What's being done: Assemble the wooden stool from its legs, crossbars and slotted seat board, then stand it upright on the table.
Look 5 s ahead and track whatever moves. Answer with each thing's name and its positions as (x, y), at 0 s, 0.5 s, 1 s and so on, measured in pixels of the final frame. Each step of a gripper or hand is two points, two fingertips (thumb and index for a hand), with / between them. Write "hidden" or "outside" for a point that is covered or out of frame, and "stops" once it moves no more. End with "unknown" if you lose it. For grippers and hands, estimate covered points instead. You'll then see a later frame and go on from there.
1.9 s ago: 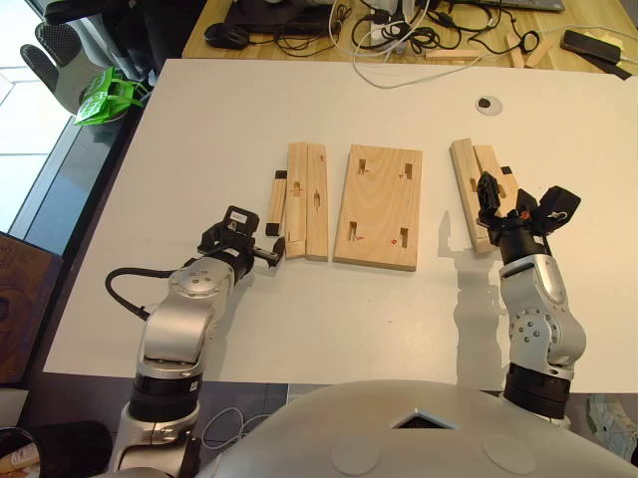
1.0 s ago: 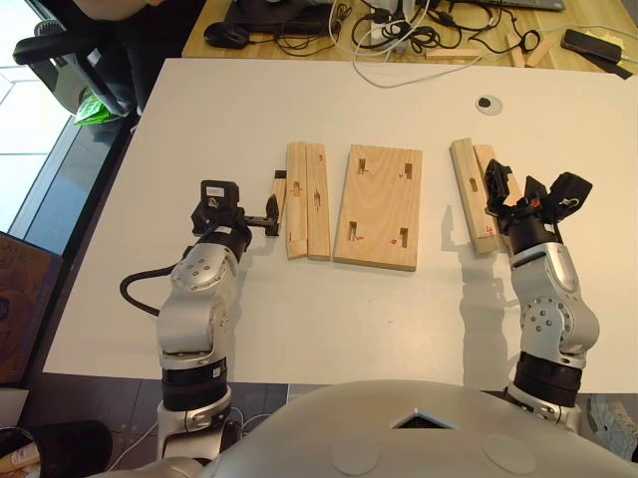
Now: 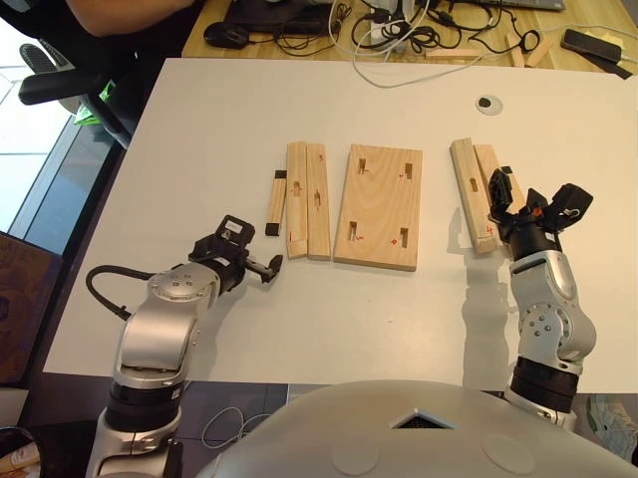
short wooden crossbar with black ends: (276, 203) (276, 203) (276, 203) (276, 203) (275, 202) (274, 202) (285, 199) (270, 171) (304, 133) (338, 94) (367, 63)
wooden leg marked 1: (297, 200) (302, 196) (305, 195) (306, 194) (306, 194) (306, 194) (310, 194) stops
wooden leg marked 3: (318, 202) (326, 199) (329, 198) stops
left gripper: (219, 231)/(280, 256) (238, 225)/(295, 242) (242, 222)/(298, 234) (245, 217)/(295, 224) (256, 216)/(281, 218) (259, 216)/(276, 218) (269, 213)/(286, 216) (257, 193)/(273, 193) (285, 157)/(303, 163) (313, 120)/(333, 133) (336, 90)/(358, 109)
right gripper: (497, 169)/(531, 188) (510, 147)/(542, 171) (534, 113)/(563, 145) (541, 100)/(566, 136) (545, 91)/(568, 129) (550, 90)/(569, 130) (552, 77)/(571, 119) (566, 32)/(600, 69) (498, 20)/(525, 52) (430, 9)/(451, 35) (374, 3)/(391, 25)
human hand: outside outside (221, 2)/(229, 0) (221, 5)/(232, 2) (223, 7)/(234, 3) (223, 7)/(234, 3) (223, 6)/(234, 2) outside outside outside (215, 15)/(225, 5)

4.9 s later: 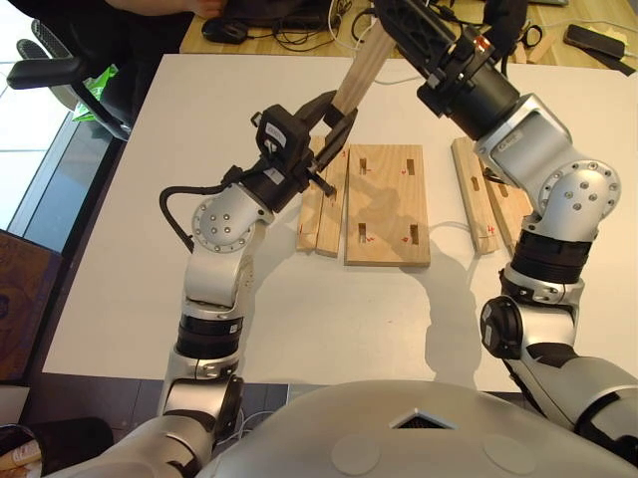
short wooden crossbar with black ends: (366, 64) (373, 60) (390, 53) (414, 56) (462, 100) (509, 143) (557, 154) (558, 158) (544, 161) (535, 160) (532, 159)
left gripper: (335, 91)/(357, 109) (338, 89)/(360, 109) (336, 96)/(361, 122) (324, 106)/(353, 135) (280, 120)/(314, 135) (235, 133)/(274, 134) stops
right gripper: (375, 0)/(391, 22) (373, 17)/(392, 39) (392, 12)/(411, 35) (421, 16)/(438, 39) (467, 70)/(481, 89) (512, 123)/(524, 138) (569, 135)/(574, 150) (569, 139)/(575, 154) (551, 142)/(559, 156) (541, 141)/(550, 155) (535, 141)/(546, 149)

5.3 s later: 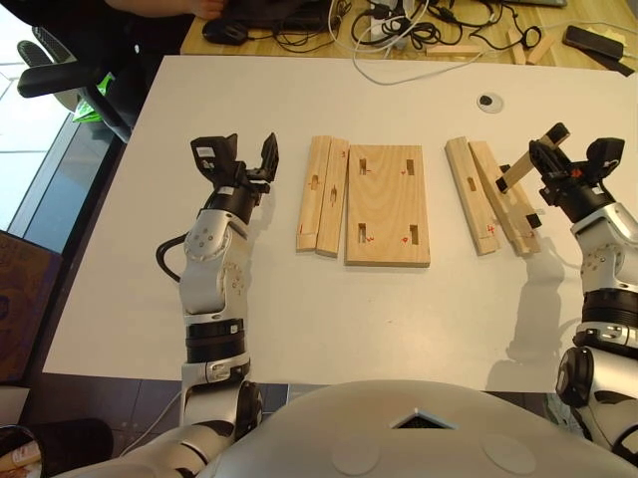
short wooden crossbar with black ends: (532, 157) (529, 159) (526, 161) (521, 163) (520, 162) (535, 167) (557, 178) (558, 177) (553, 179) (579, 128) (498, 12)
wooden leg marked 2: (504, 198) (506, 198) (507, 198) (506, 199) (507, 199) (514, 195) (522, 189) (523, 190) (519, 191) (533, 145) (465, 40)
left gripper: (236, 133)/(274, 132) (237, 131)/(275, 130) (238, 128)/(276, 127) (243, 125)/(280, 123) (246, 122)/(284, 120) (246, 120)/(284, 118) (246, 118)/(284, 116) (246, 118)/(284, 116) (248, 118)/(286, 116) (235, 110)/(272, 105) (294, 0)/(336, 0)
right gripper: (531, 140)/(544, 142) outside outside (533, 28)/(568, 27) (477, 56)/(507, 41) (485, 83)/(506, 74) (538, 158)/(541, 174) (506, 163)/(522, 165) (498, 169)/(518, 165) (516, 123)/(538, 119) (434, 30)/(442, 5)

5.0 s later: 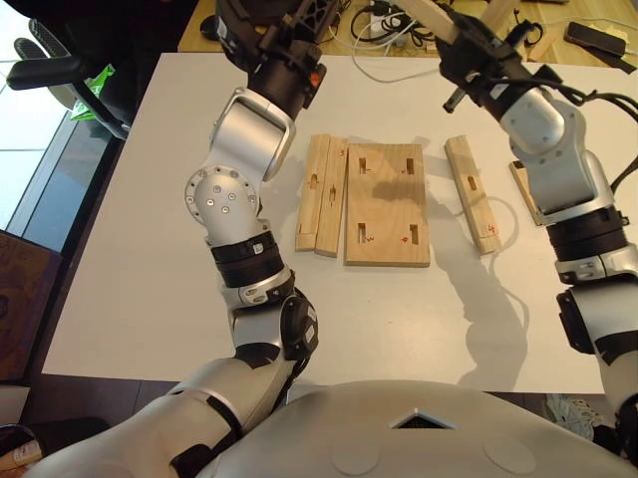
short wooden crossbar with black ends: (498, 12) (432, 15) (424, 17) (416, 18) (408, 20) (380, 16) (356, 12) (343, 10) (340, 8) (337, 7) (334, 13)
slotted wooden seat board: (387, 205) (387, 205) (387, 205) (387, 205) (387, 205) (387, 205) (387, 205) (386, 203) (384, 193) (381, 183) (378, 175)
wooden leg marked 2: (465, 40) (414, 58) (405, 61) (396, 64) (387, 68) (356, 55) (320, 41) (306, 34) (304, 31) (302, 28) (298, 30)
left gripper: (294, 0)/(336, 0) (313, 19)/(339, 3) (314, 27)/(338, 12) (315, 35)/(338, 21) (316, 43)/(337, 30) (292, 27)/(313, 17) (260, 2)/(281, 0) (246, 0)/(269, 0) (245, 0)/(267, 0) stops
right gripper: (434, 30)/(442, 5) (378, 65)/(383, 35) (366, 70)/(371, 38) (355, 75)/(360, 42) (343, 81)/(348, 46) (373, 115)/(383, 63) (448, 127)/(462, 105) (465, 224)/(475, 216) (449, 216)/(459, 208) (433, 209)/(443, 201) (421, 202)/(431, 195)

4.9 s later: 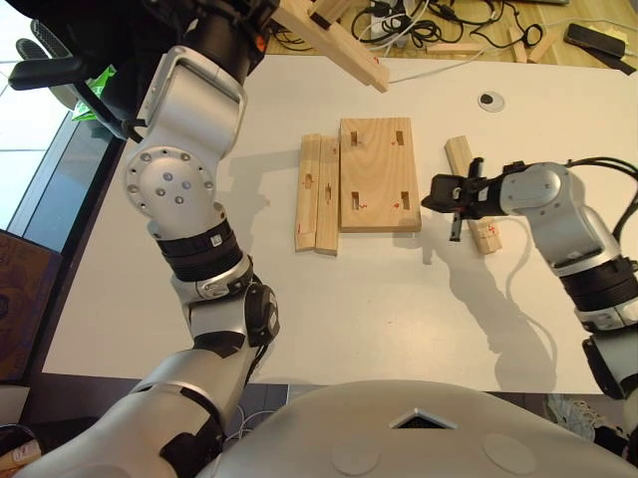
short wooden crossbar with black ends: (334, 6) (334, 42) (335, 78) (336, 112) (342, 137) (345, 141) (349, 144) (349, 148) (351, 153) (369, 161) (383, 167)
wooden leg marked 1: (308, 192) (297, 189) (287, 186) (278, 183) stops
wooden leg marked 3: (328, 195) (317, 193) (306, 191) (297, 189) stops
slotted wooden seat board: (379, 175) (373, 175) (367, 175) (363, 175) (363, 175) (368, 177) (371, 178) (368, 177) (370, 177) (382, 179) (392, 180)
wooden leg marked 2: (300, 25) (292, 51) (284, 77) (279, 100) (284, 114) (287, 120) (290, 125) (290, 132) (293, 140) (311, 140) (326, 140)
left gripper: (242, 0)/(264, 0) (239, 18)/(265, 16) (235, 37)/(266, 33) (234, 54)/(269, 49) (245, 68)/(282, 67) (245, 74)/(282, 73) (248, 78)/(285, 77) (249, 88)/(284, 87) (253, 100)/(288, 98) (282, 101)/(318, 100) (303, 96)/(345, 97)
right gripper: (421, 203)/(431, 195) (422, 195)/(430, 193) (423, 188)/(429, 191) (423, 182)/(428, 190) (420, 188)/(425, 196) (421, 187)/(426, 195) (421, 186)/(426, 194) (420, 186)/(425, 194) (419, 186)/(424, 194) stops

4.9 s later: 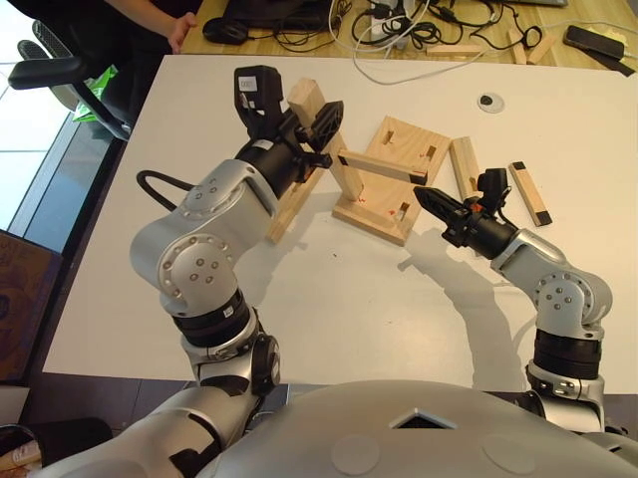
wooden leg marked 1: (278, 183) (278, 183) (278, 183) (278, 183) (275, 182) (274, 182) (275, 182) (273, 182) (274, 182) (268, 93) hidden
left gripper: (304, 103)/(342, 102) (277, 77)/(331, 82) (192, 89)/(247, 99) (220, 159)/(270, 188) (224, 177)/(270, 205) (217, 172)/(266, 184) (223, 180)/(271, 200) (230, 197)/(270, 217) (241, 204)/(269, 216) (238, 143)/(268, 149) (259, 26)/(286, 27)
right gripper: (414, 187)/(419, 195) (438, 181)/(443, 188) (540, 152)/(547, 157) (577, 138)/(583, 145) (570, 137)/(576, 144) (562, 143)/(568, 150) (564, 140)/(570, 147) (566, 127)/(572, 134) (567, 116)/(573, 124) (602, 69)/(609, 76) outside
human hand: (195, 22)/(178, 52) (196, 23)/(183, 48) (198, 22)/(186, 39) (188, 24)/(181, 46) outside outside outside outside outside outside outside

